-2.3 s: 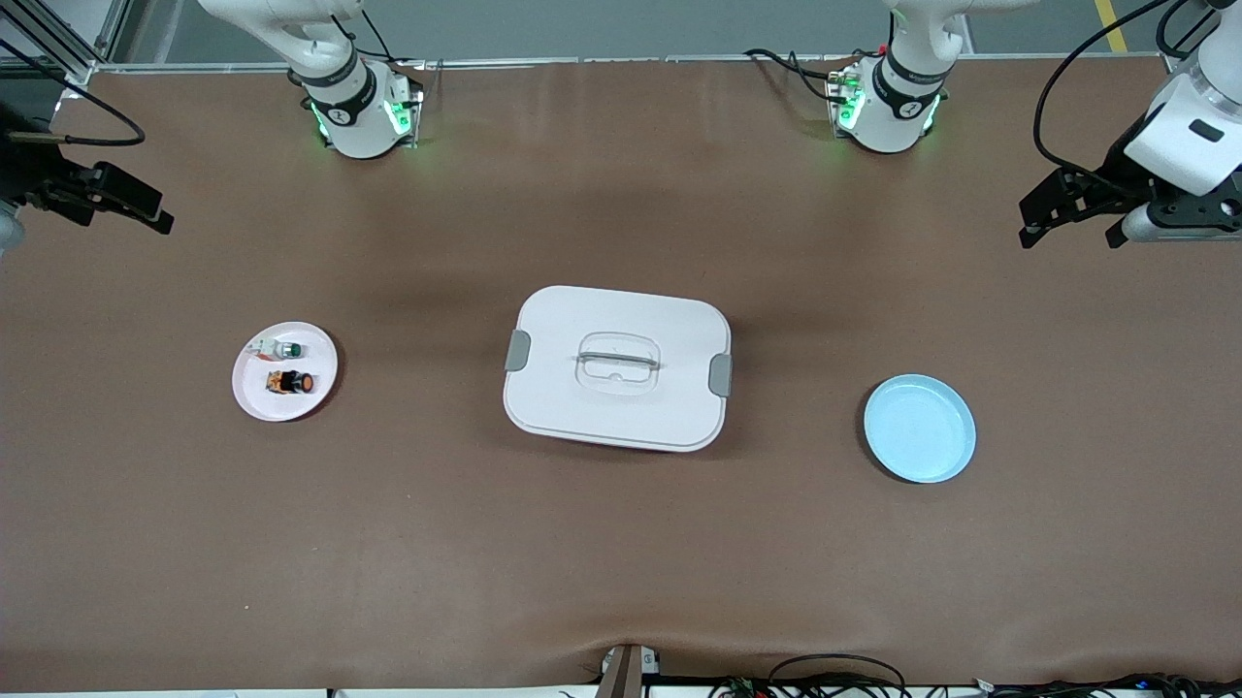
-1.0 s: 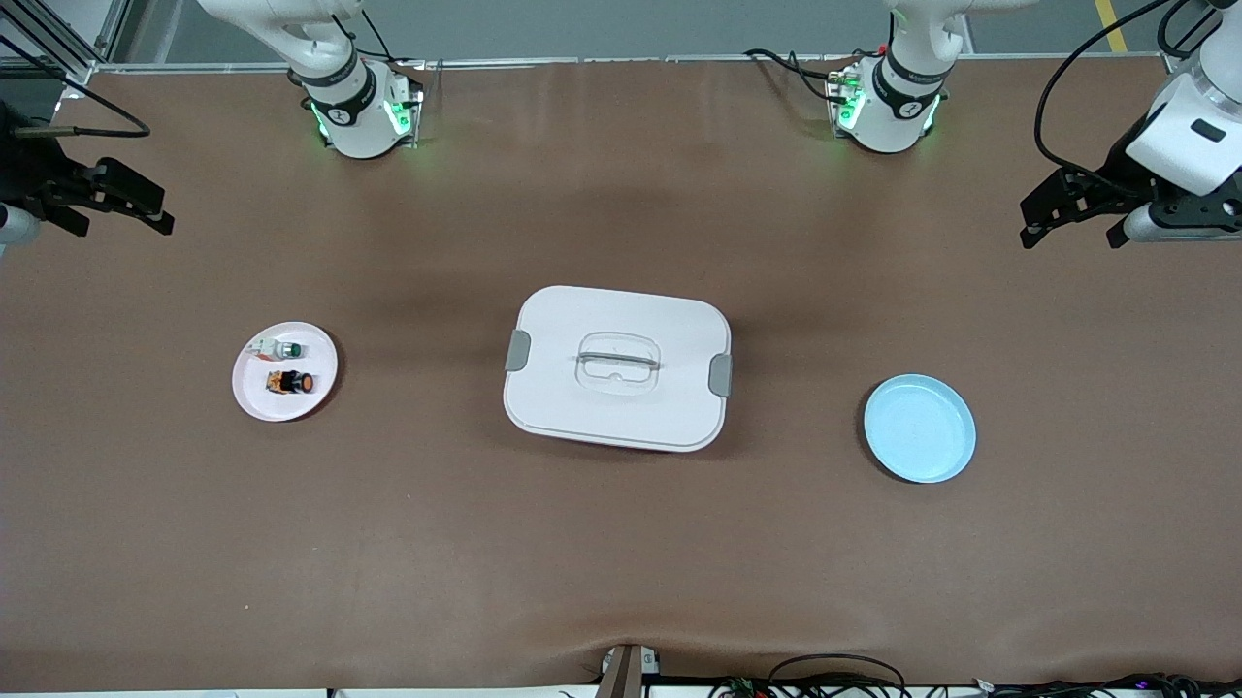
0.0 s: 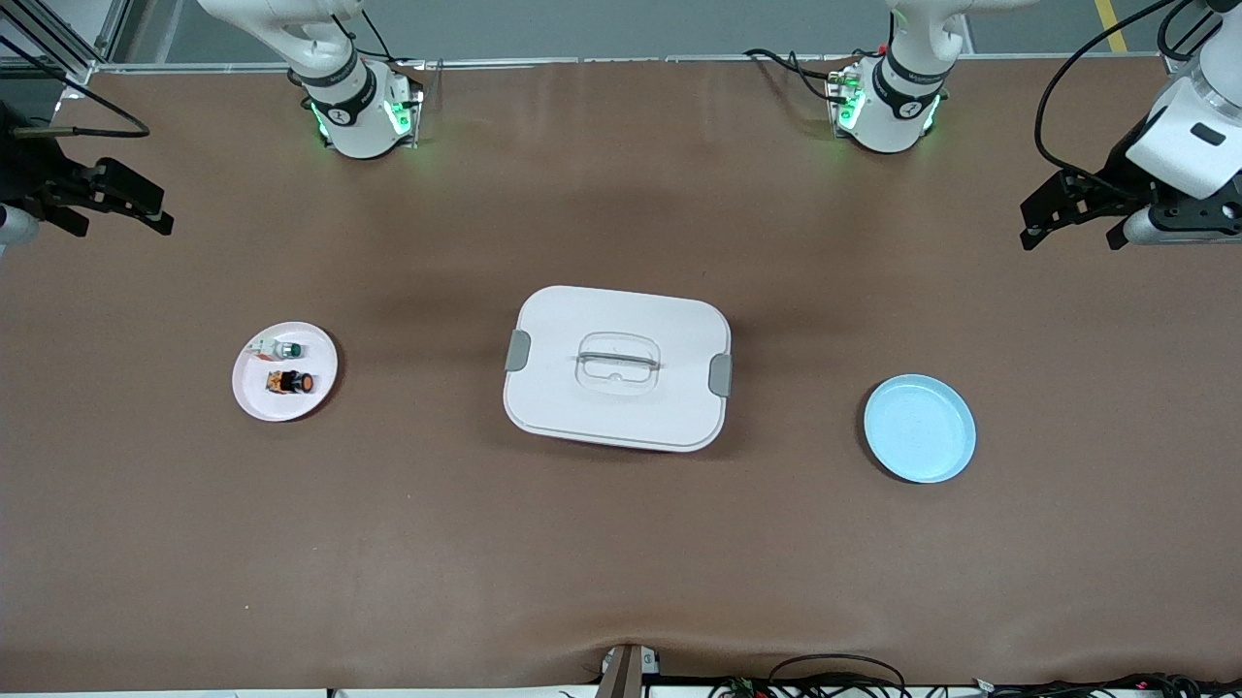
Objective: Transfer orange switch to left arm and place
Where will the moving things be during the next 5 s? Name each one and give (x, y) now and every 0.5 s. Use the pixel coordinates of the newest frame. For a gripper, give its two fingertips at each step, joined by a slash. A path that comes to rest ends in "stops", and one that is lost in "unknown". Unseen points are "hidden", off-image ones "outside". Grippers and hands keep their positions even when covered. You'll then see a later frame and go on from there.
robot's right gripper: (90, 230)/(168, 228) (89, 230)/(167, 228) (88, 229)/(165, 228) (92, 227)/(167, 229) (92, 227)/(167, 229) (93, 225)/(168, 227) (108, 226)/(181, 228) (141, 273)/(204, 281) (153, 301)/(215, 309) (190, 335)/(247, 343) (215, 349)/(265, 360)

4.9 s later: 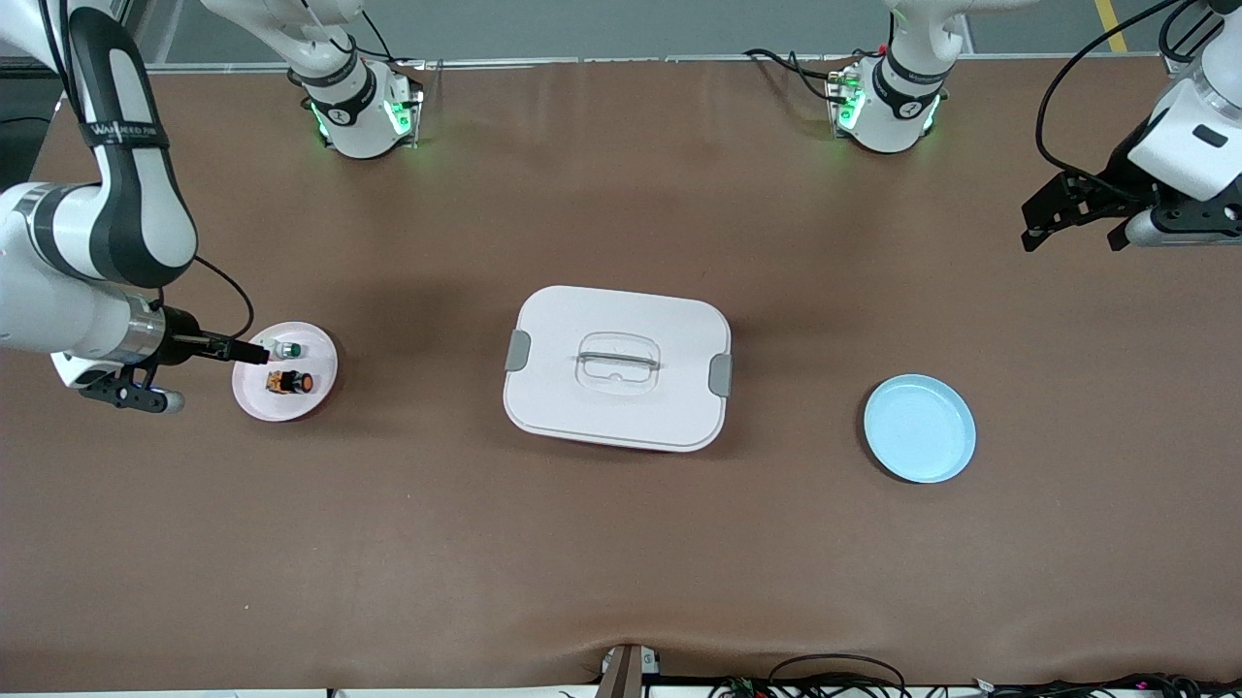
robot's right gripper: (214, 347)/(264, 357) (232, 369)/(280, 379) (246, 384)/(292, 392) (254, 388)/(300, 392) (252, 387)/(299, 389) (254, 386)/(300, 388) (258, 385)/(304, 386) (263, 383)/(309, 382) (269, 382)/(315, 378) stops

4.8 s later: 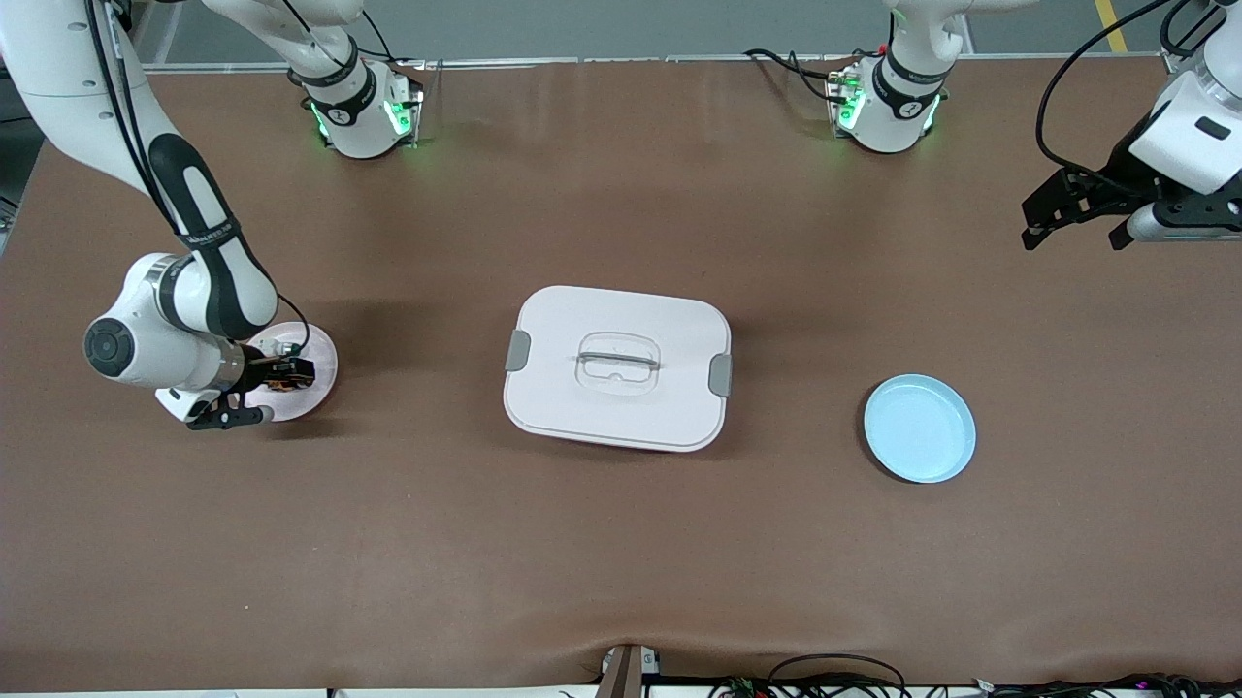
orange and black switch: (289, 382) (295, 379) (333, 377) (409, 371) (470, 361) (512, 355) (549, 356) (580, 361) (609, 366) (618, 369) (622, 370)
robot's left gripper: (1028, 245)/(1108, 245) (1026, 243)/(1106, 244) (959, 216)/(1031, 229) (848, 223)/(905, 248) (723, 269)/(774, 292) (633, 292)/(686, 311) (607, 320)/(656, 333) (590, 351)/(637, 361) (584, 357)/(632, 369) (587, 359)/(633, 373) (599, 369)/(616, 377)
robot's right gripper: (277, 379)/(311, 375) (272, 374)/(306, 375) (318, 365)/(347, 381) (409, 355)/(433, 382) (476, 349)/(492, 385) (519, 343)/(529, 386) (558, 341)/(564, 387) (594, 348)/(596, 397) (623, 347)/(623, 397) (634, 352)/(633, 403) (638, 356)/(635, 407)

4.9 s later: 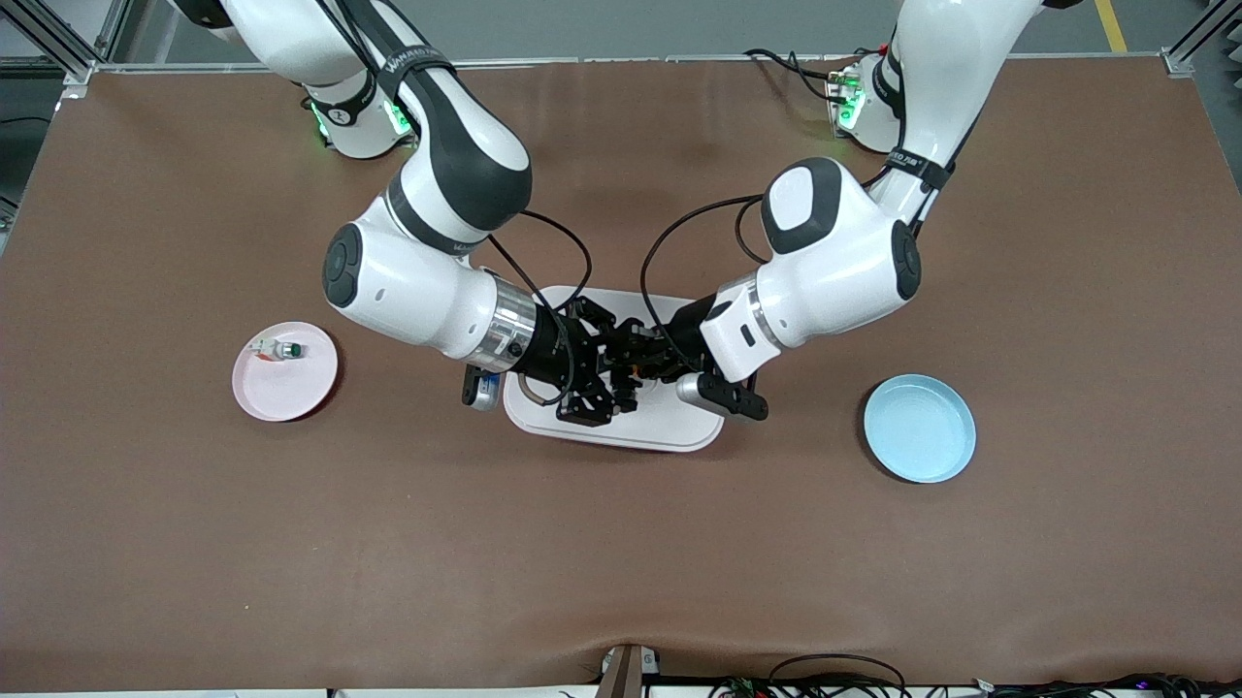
orange and black switch: (621, 370) (623, 370) (623, 370) (654, 370) (753, 350) (866, 306) (971, 279) (1031, 306) (1062, 346) (1018, 381) (983, 398)
robot's left gripper: (594, 366)/(619, 376) (599, 370)/(616, 377) (598, 369)/(615, 377) (624, 352)/(641, 361) (728, 326)/(746, 336) (832, 283)/(852, 289) (929, 257)/(950, 256) (1032, 304)/(1045, 290) (1041, 353)/(1049, 331) (1004, 398)/(1004, 376) (972, 408)/(971, 388)
robot's right gripper: (637, 355)/(635, 406) (638, 357)/(636, 408) (635, 347)/(632, 415) (624, 346)/(626, 413) (567, 344)/(584, 407) (481, 330)/(521, 375) (375, 327)/(431, 349) (277, 354)/(338, 354) (198, 343)/(264, 343) (177, 321)/(245, 322) (149, 318)/(217, 324)

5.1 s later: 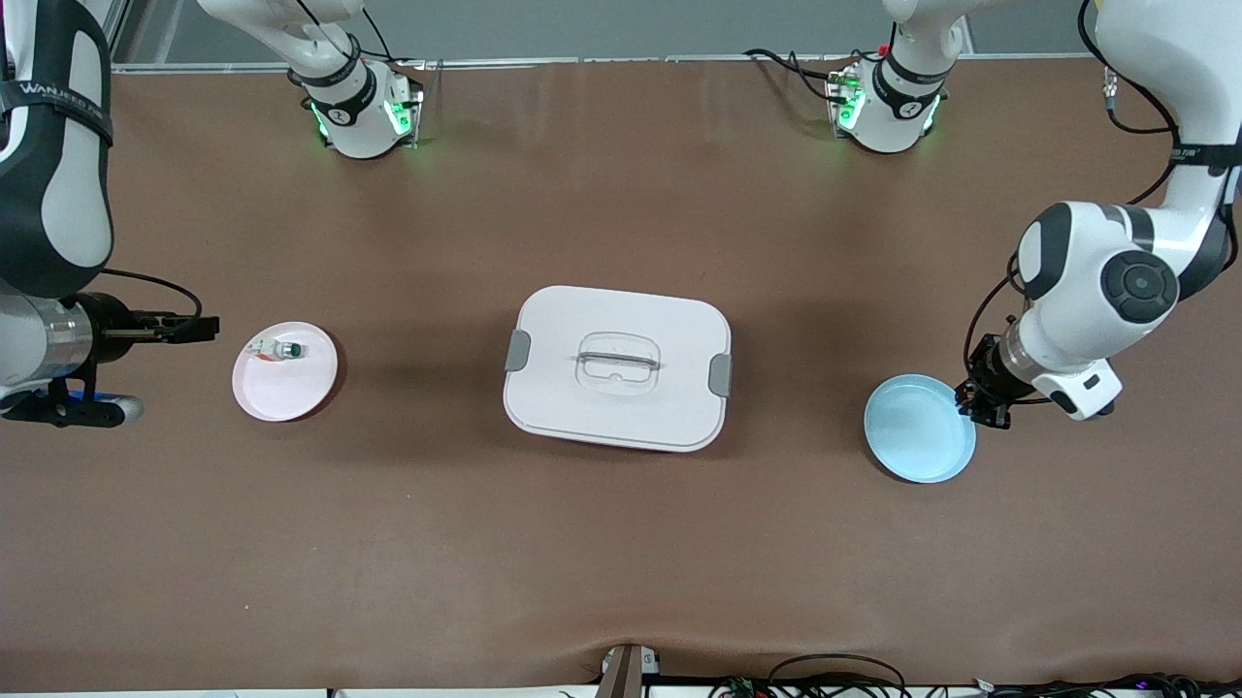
orange and black switch: (974, 401) (948, 411) (933, 418) (924, 423) stops
robot's left gripper: (966, 412)/(966, 392) (931, 423)/(931, 404) (924, 427)/(924, 409) (914, 433)/(914, 415) (912, 434)/(913, 416) (915, 439)/(916, 418) (931, 462)/(932, 412) (938, 452)/(955, 404) (929, 443)/(969, 409) (915, 427)/(970, 419) (957, 422)/(1015, 419)
robot's right gripper: (146, 318)/(215, 323) (123, 299)/(194, 306) (121, 306)/(192, 311) (118, 299)/(189, 307) (125, 289)/(196, 298) (117, 286)/(193, 297) (122, 281)/(194, 299) (102, 286)/(170, 301) (95, 287)/(166, 297) (89, 278)/(161, 287) (85, 262)/(157, 270)

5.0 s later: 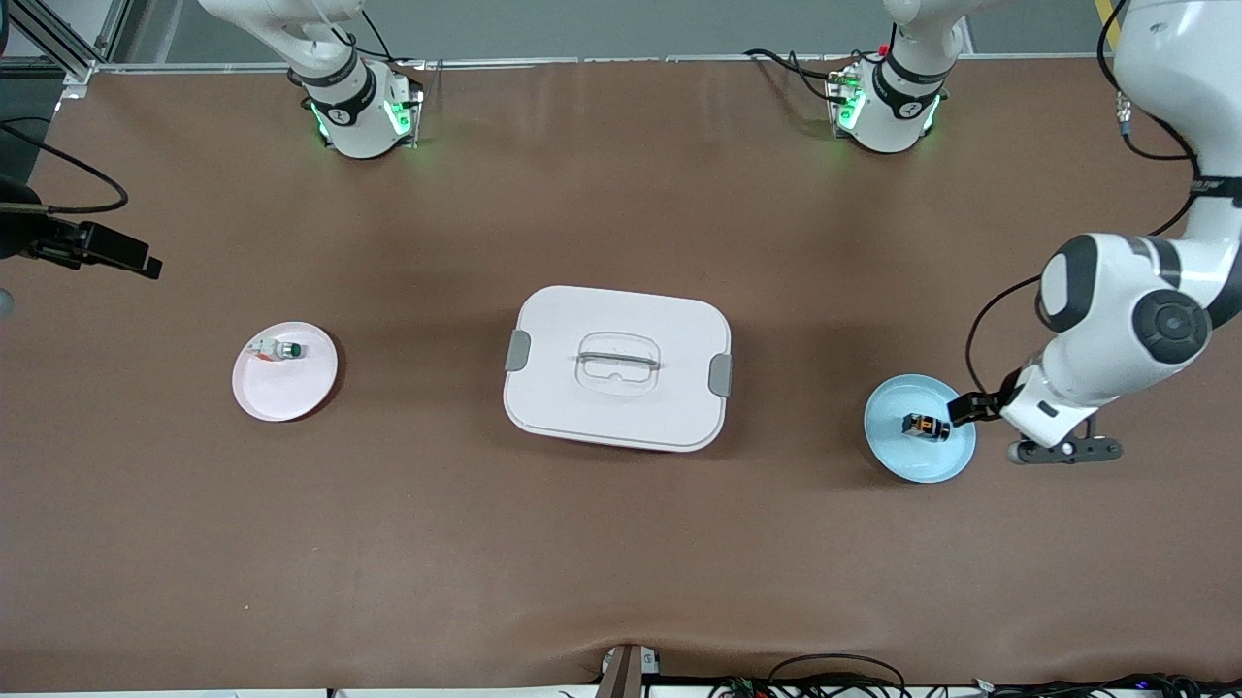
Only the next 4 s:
robot's left gripper: (957, 422)/(1015, 419) (999, 408)/(1064, 403) (1021, 392)/(1089, 388) (1029, 368)/(1100, 364) (1054, 325)/(1130, 320) (1078, 270)/(1161, 266) (1069, 268)/(1151, 266) (1054, 292)/(1135, 291) (1055, 287)/(1136, 286)
robot's right gripper: (85, 262)/(157, 270) (86, 255)/(158, 263) (93, 247)/(164, 255) (93, 244)/(164, 251) (80, 232)/(153, 240) stops

